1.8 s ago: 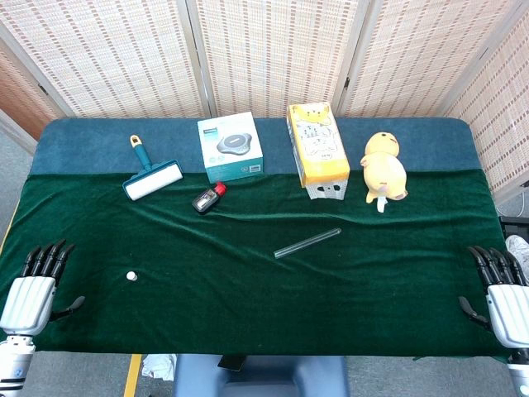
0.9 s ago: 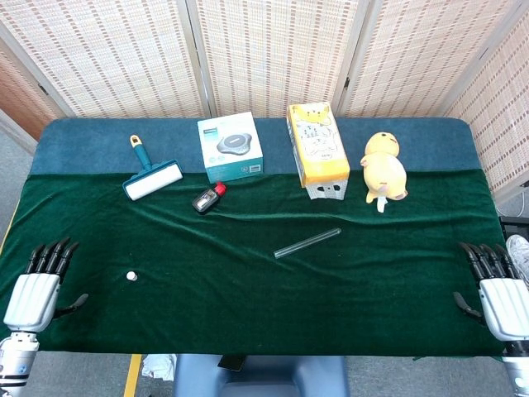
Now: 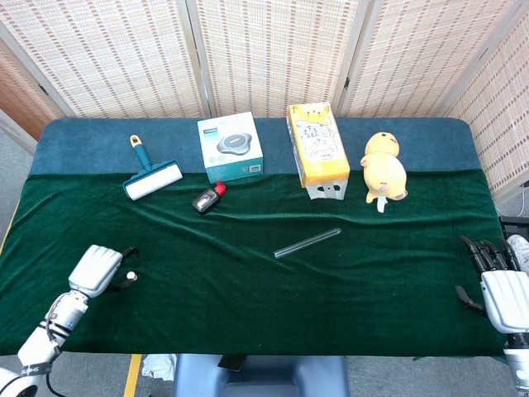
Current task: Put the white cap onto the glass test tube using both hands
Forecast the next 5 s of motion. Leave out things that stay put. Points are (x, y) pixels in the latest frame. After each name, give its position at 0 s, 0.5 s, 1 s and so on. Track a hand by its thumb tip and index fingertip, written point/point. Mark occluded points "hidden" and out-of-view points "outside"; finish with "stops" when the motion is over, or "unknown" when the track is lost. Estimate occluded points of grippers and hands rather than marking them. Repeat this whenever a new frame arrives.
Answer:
left robot hand: (135, 279)/(137, 256) (135, 282)/(139, 264) (133, 283)/(136, 270) (132, 280)/(135, 270) (134, 278)/(135, 268) (137, 276)/(136, 266) (136, 278)/(134, 267) (134, 280)/(131, 270) stops
right robot hand: (457, 287)/(460, 237) (455, 285)/(460, 235) (457, 285)/(462, 235) (459, 286)/(464, 236) (449, 283)/(451, 234) (413, 274)/(405, 229) (354, 259)/(338, 228) (322, 247)/(309, 227) (317, 247)/(307, 232) (312, 247)/(304, 237) (309, 247)/(303, 238)

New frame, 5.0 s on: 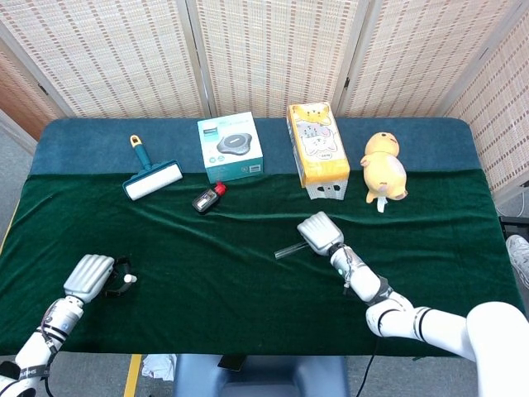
white cap: (130, 279) (131, 276) (137, 265) (168, 249) (195, 257) (213, 262) (217, 264) stops
glass test tube: (308, 243) (308, 242) (303, 245) (284, 261) (260, 265) (251, 267) stops
left robot hand: (131, 283)/(128, 272) (131, 280)/(129, 270) (136, 269)/(134, 257) (165, 254)/(164, 241) (193, 262)/(192, 250) (210, 267)/(211, 255) (214, 269)/(215, 256) stops
right robot hand: (309, 247)/(303, 238) (309, 246)/(303, 237) (305, 250)/(300, 237) (285, 265)/(283, 253) (261, 271)/(260, 258) (249, 271)/(247, 259) (248, 271)/(246, 259) (248, 270)/(246, 258) (247, 270)/(246, 257) (244, 270)/(242, 257) (242, 270)/(240, 257)

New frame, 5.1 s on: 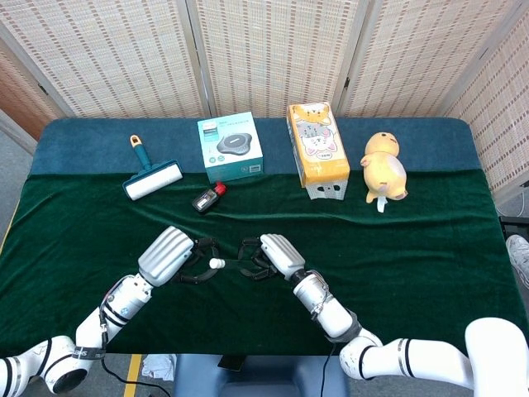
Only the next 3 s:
white cap: (217, 264) (220, 266) (235, 265) (234, 265) (229, 267) stops
glass test tube: (250, 264) (254, 262) (268, 258) (266, 257) (263, 261) (264, 256) (264, 256)
left robot hand: (215, 269)/(217, 256) (206, 268)/(217, 229) (184, 258)/(195, 208) (176, 261)/(184, 211) (172, 261)/(179, 212) (164, 258)/(169, 208) (100, 245)/(95, 204)
right robot hand: (241, 270)/(240, 257) (253, 267)/(252, 254) (274, 262)/(272, 249) (271, 262)/(269, 250) (265, 265)/(264, 251) (265, 261)/(258, 235) (345, 232)/(334, 214)

